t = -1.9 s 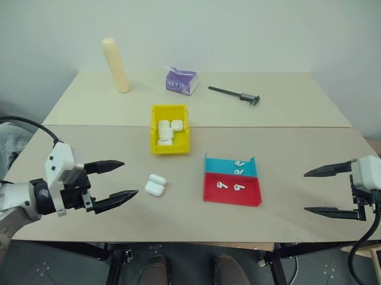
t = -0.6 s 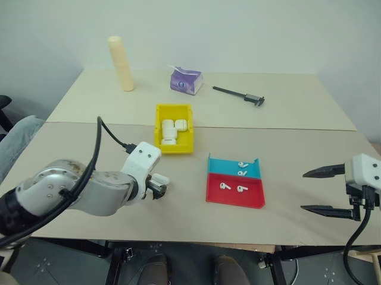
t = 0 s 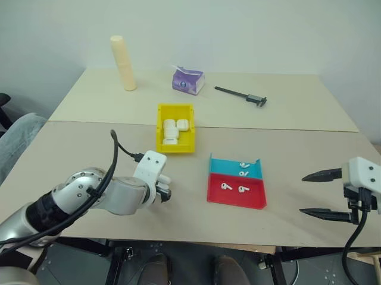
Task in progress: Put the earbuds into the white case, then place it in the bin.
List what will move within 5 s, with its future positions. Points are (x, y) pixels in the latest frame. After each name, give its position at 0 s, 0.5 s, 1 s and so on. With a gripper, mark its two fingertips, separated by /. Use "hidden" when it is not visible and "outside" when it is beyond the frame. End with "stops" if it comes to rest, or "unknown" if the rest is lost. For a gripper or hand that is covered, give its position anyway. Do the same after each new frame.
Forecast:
white earbud charging case: (160, 185) (160, 185) (160, 185) (159, 185) (153, 173) (157, 156) (161, 139) (162, 138) (163, 144) stops
left gripper: (151, 186)/(169, 195) (151, 187)/(168, 194) (151, 187)/(170, 195) (150, 187)/(166, 195) (145, 173)/(160, 183) (149, 154)/(165, 167) (154, 136)/(171, 151) (155, 134)/(173, 151) (155, 140)/(174, 158) stops
right gripper: (301, 180)/(299, 210) (301, 181)/(298, 211) (302, 183)/(298, 212) (301, 181)/(297, 211) (289, 177)/(288, 207) (268, 172)/(272, 202) (246, 167)/(256, 197) (240, 169)/(249, 198) (239, 172)/(246, 199) (240, 177)/(246, 197) (239, 181)/(244, 196)

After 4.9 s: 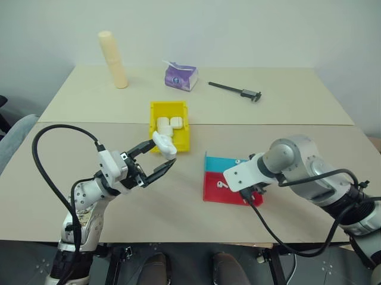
white earbud charging case: (164, 145) (166, 148) (167, 145) (169, 142) (181, 142) (195, 146) (198, 152) (199, 154) (198, 154) (179, 162) (162, 171)
white earbud: hidden hidden hidden hidden (240, 122) (240, 120) (220, 133) (206, 144) (204, 146) (182, 156) (163, 165)
left gripper: (157, 141)/(176, 159) (157, 143)/(177, 160) (159, 141)/(179, 158) (162, 139)/(181, 157) (173, 139)/(193, 159) (187, 141)/(205, 170) (191, 144)/(209, 177) (191, 146)/(209, 178) (191, 146)/(208, 177) (172, 156)/(188, 181) (156, 166)/(171, 185)
right gripper: (239, 180)/(244, 197) (239, 183)/(242, 193) (241, 180)/(243, 189) (243, 177)/(245, 186) (242, 146)/(241, 156) (240, 112)/(237, 127) (219, 124)/(218, 140) (209, 134)/(208, 154) (215, 135)/(214, 162) (223, 138)/(225, 162) (232, 145)/(236, 160)

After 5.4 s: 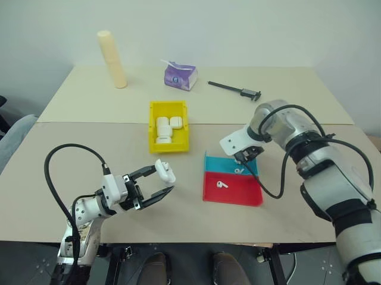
white earbud charging case: (166, 172) (166, 173) (166, 173) (167, 173) (169, 173) (170, 164) (184, 144) (203, 136) (207, 143) (207, 143) (215, 145)
white earbud: (166, 166) (167, 167) (167, 167) (169, 166) (170, 166) (172, 158) (186, 136) (207, 128) (212, 135) (212, 135) (219, 138)
white earbud: (239, 162) hidden hidden hidden hidden hidden (246, 125) (249, 110) (223, 135) (214, 146) (220, 151)
left gripper: (158, 167)/(174, 186) (159, 168)/(174, 187) (159, 168)/(175, 187) (160, 167)/(176, 187) (162, 167)/(177, 187) (163, 159)/(180, 178) (177, 140)/(195, 161) (196, 132)/(214, 158) (199, 138)/(216, 166) (200, 138)/(218, 166) (208, 140)/(223, 166)
right gripper: (237, 153)/(240, 165) (238, 155)/(240, 165) (238, 157)/(240, 165) (238, 159)/(240, 165) (239, 159)/(240, 164) (238, 150)/(238, 158) (246, 119)/(243, 129) (250, 104)/(245, 115) (224, 130)/(219, 140) (215, 139)/(210, 154) (218, 134)/(214, 148)

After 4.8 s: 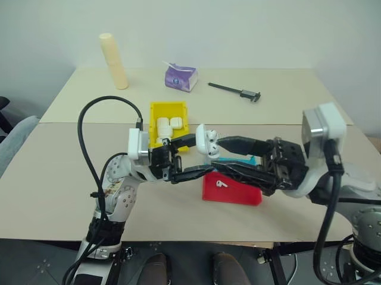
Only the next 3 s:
white earbud charging case: (208, 143) (226, 148) (230, 151) (203, 117) (173, 91) (180, 135) (179, 137)
white earbud: (213, 135) (228, 141) hidden hidden hidden hidden hidden
white earbud: (214, 149) (230, 154) hidden hidden hidden hidden hidden
left gripper: (201, 138)/(217, 167) (218, 141)/(232, 166) (221, 144)/(236, 169) (195, 113)/(211, 131) (166, 94)/(182, 99) (159, 113)/(180, 118) (154, 138)/(173, 154)
right gripper: (216, 141)/(211, 163) (221, 122)/(219, 127) (205, 147)/(205, 150) (227, 132)/(226, 135) (235, 132)/(234, 135) (238, 143)/(238, 146) (251, 169)/(250, 170)

